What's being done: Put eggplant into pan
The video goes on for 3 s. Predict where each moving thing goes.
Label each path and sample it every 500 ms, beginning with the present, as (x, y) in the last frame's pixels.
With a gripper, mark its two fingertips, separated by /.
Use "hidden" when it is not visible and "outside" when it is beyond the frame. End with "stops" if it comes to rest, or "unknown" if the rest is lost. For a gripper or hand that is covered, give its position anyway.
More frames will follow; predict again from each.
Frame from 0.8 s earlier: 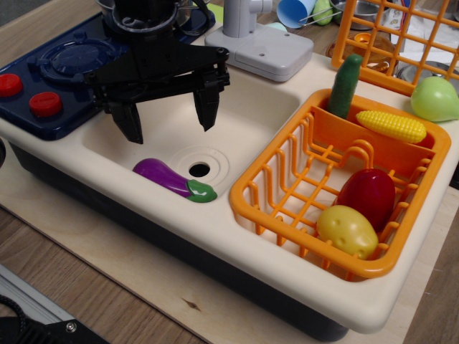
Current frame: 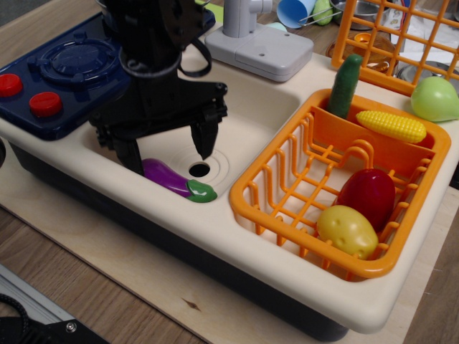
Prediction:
purple toy eggplant: (171, 181) (170, 181) (169, 181) (168, 181) (141, 123) (107, 52) (87, 9)
black robot gripper: (139, 177)/(206, 158) (140, 178)/(202, 162) (141, 180)/(198, 166) (142, 181)/(194, 170) outside outside outside

